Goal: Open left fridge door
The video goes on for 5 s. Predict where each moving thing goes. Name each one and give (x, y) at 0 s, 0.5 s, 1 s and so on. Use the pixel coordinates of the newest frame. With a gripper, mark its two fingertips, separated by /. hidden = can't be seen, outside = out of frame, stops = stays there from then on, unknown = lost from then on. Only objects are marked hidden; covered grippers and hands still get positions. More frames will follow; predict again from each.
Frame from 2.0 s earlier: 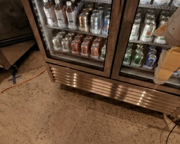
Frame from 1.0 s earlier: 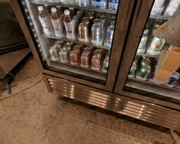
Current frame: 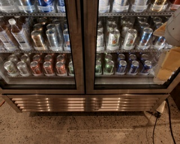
robot gripper: (154, 33)/(157, 83) (137, 40)/(146, 82) (120, 46)/(134, 81) (111, 45)/(133, 79) (104, 40)/(133, 74) (104, 39)/(133, 73) (104, 43)/(131, 81) (105, 47)/(129, 90) (106, 46)/(126, 89) (106, 46)/(123, 89) (104, 42)/(120, 85)

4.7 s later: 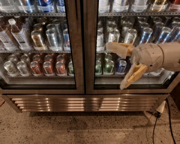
steel-framed glass fridge door: (41, 46) (41, 46) (41, 46) (53, 47) (57, 47) (57, 47) (57, 47) (57, 47) (57, 47) (58, 48) (58, 49)
robot gripper: (106, 45)/(121, 89) (102, 40)/(119, 83) (97, 29)/(116, 71) (96, 29)/(115, 71) (101, 28)/(117, 70) (110, 26)/(122, 69) (121, 23)/(128, 68) (115, 21)/(118, 63) (110, 19)/(108, 59) (108, 23)/(106, 59) (105, 26)/(104, 60)

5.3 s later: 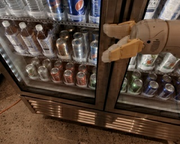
steel-framed glass fridge door: (58, 50) (58, 50) (58, 50) (59, 50) (62, 50) (64, 50) (65, 50) (65, 50) (65, 50) (62, 51) (53, 53)
robot gripper: (103, 28)/(103, 60) (103, 28)/(102, 60) (102, 28)/(99, 62) (102, 28)/(96, 63) (106, 26)/(95, 62) (109, 24)/(93, 61) (110, 24)/(91, 56) (110, 23)/(89, 49) (110, 23)/(91, 40) (106, 26)/(93, 38) (95, 33)/(89, 41)

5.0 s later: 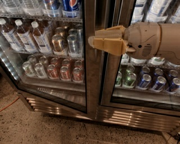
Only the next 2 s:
steel-framed glass fridge door: (53, 53) (43, 59) (33, 65) (24, 64) (16, 49)
robot gripper: (95, 33)/(89, 41) (94, 35)/(88, 42) (92, 36)/(87, 42) stops

